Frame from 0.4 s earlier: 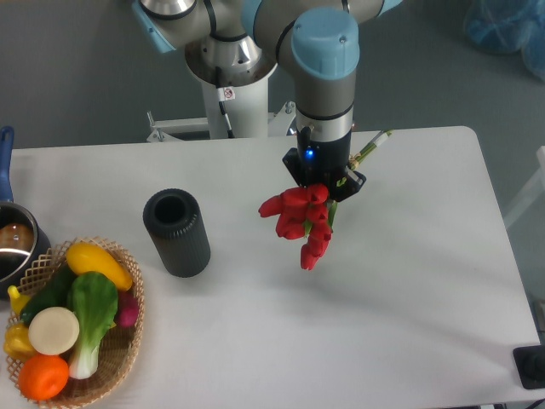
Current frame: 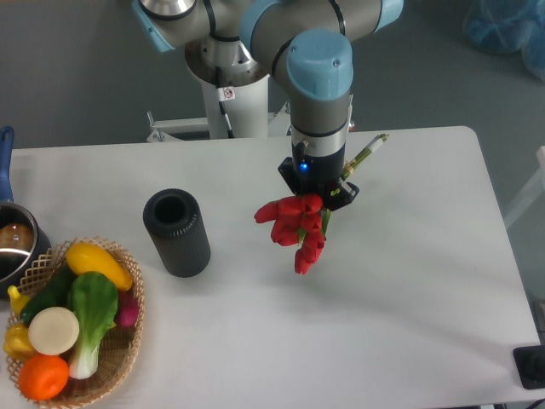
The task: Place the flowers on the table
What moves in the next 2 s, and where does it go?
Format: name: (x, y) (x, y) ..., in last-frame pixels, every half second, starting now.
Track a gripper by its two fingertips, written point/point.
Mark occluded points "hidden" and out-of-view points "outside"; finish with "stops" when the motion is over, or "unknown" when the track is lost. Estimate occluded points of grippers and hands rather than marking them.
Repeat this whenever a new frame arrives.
bunch of red tulips: (309, 213) (300, 233) (294, 244) (288, 254) (284, 260)
robot gripper: (312, 203)/(324, 210) (303, 227)/(315, 233) (292, 230)/(317, 244) (280, 234)/(318, 255) (274, 236)/(319, 262)

